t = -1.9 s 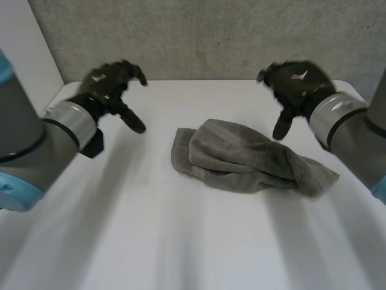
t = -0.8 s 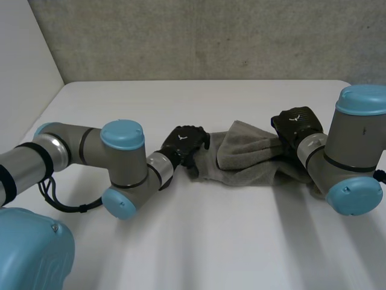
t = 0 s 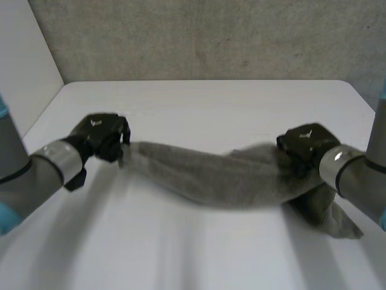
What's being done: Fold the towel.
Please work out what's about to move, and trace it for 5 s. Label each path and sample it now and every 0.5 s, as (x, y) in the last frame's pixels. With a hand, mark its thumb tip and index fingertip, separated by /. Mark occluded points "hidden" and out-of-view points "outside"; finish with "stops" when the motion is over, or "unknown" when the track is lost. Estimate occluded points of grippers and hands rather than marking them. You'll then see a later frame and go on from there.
gray towel: (246, 181) (236, 194) (232, 199) (233, 199) (234, 201) (236, 202) (236, 203) (233, 205) (232, 207) (230, 208) (228, 208)
left robot hand: (120, 156)/(127, 146) (129, 171)/(146, 137) (138, 185)/(154, 148) (139, 205)/(154, 170) (134, 227)/(153, 194) (129, 250)/(152, 217) (125, 251)/(152, 217) (136, 214)/(156, 177) (147, 213)/(163, 178) (150, 221)/(166, 192) (151, 215)/(164, 193)
right robot hand: (297, 173)/(282, 151) (291, 172)/(266, 131) (277, 177)/(253, 142) (271, 183)/(247, 153) (272, 186)/(244, 151) (274, 190)/(240, 149) (261, 192)/(238, 162) (260, 189)/(244, 172) (269, 189)/(251, 171) (273, 185)/(253, 166) (273, 178)/(253, 158)

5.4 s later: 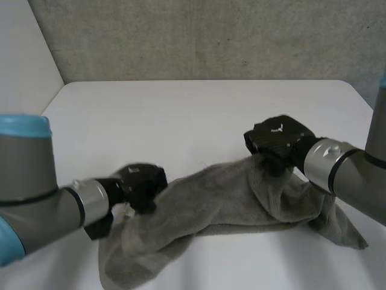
gray towel: (226, 208) (196, 88) (188, 151) (183, 156) (177, 161) (171, 166) (171, 166) (167, 146) (167, 119) (174, 92) (178, 78)
left robot hand: (151, 210)/(163, 193) (86, 29)/(96, 13) (115, 170)/(123, 157) (105, 174)/(113, 162) (96, 177)/(103, 166) (87, 181)/(93, 171) (86, 182)/(92, 172) (71, 148)/(78, 136) (57, 91)/(65, 76) (70, 56)/(76, 42) (73, 67)/(80, 54)
right robot hand: (273, 172)/(253, 153) (282, 2)/(262, 0) (244, 163)/(221, 141) (248, 179)/(226, 152) (253, 195)/(231, 164) (258, 210)/(236, 175) (256, 210)/(237, 190) (275, 164)/(260, 153) (296, 87)/(282, 69) (279, 53)/(265, 31) (287, 67)/(273, 48)

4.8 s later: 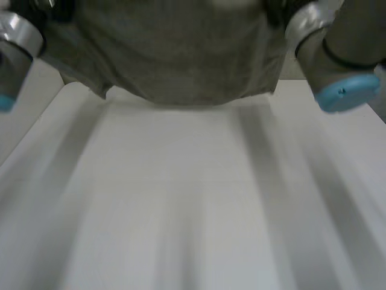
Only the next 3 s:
gray towel: (168, 45) (193, 127) (195, 138) (197, 148) (198, 155) stops
left robot hand: (68, 17)/(74, 2) (81, 143)/(89, 131) (93, 137)/(103, 116) (105, 131)/(117, 102) (108, 121)/(121, 84) (99, 141)/(109, 99) (104, 160)/(107, 120)
right robot hand: (276, 23)/(265, 4) (304, 132)/(285, 114) (302, 132)/(286, 106) (299, 132)/(288, 99) (304, 128)/(291, 87) (309, 169)/(291, 126) (311, 185)/(296, 146)

